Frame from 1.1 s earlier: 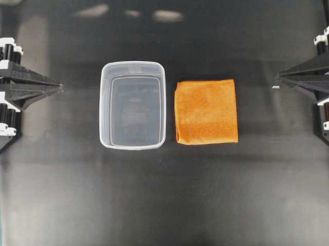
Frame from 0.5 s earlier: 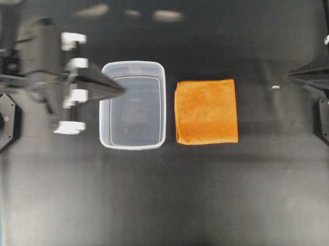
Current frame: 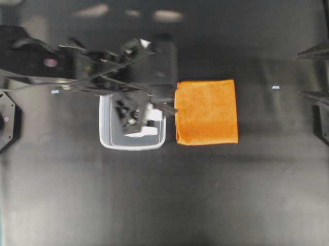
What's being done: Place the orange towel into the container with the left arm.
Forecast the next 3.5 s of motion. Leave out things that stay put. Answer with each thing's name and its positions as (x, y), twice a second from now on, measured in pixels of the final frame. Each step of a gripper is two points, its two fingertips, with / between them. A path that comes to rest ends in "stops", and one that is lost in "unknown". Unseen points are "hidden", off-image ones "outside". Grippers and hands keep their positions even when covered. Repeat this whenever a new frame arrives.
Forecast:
orange towel: (207, 112) (207, 112) (207, 112) (207, 112) (205, 114) (201, 111) (173, 105) (139, 104)
left gripper: (177, 88)/(177, 111) (191, 91)/(191, 116) (206, 94)/(205, 121) (207, 97)/(205, 121) (206, 104)/(205, 117) (200, 105)/(199, 109) (171, 97)/(170, 102) (137, 96)/(136, 101)
right gripper: (296, 57)/(299, 94) (302, 58)/(307, 96) (309, 60)/(316, 98) stops

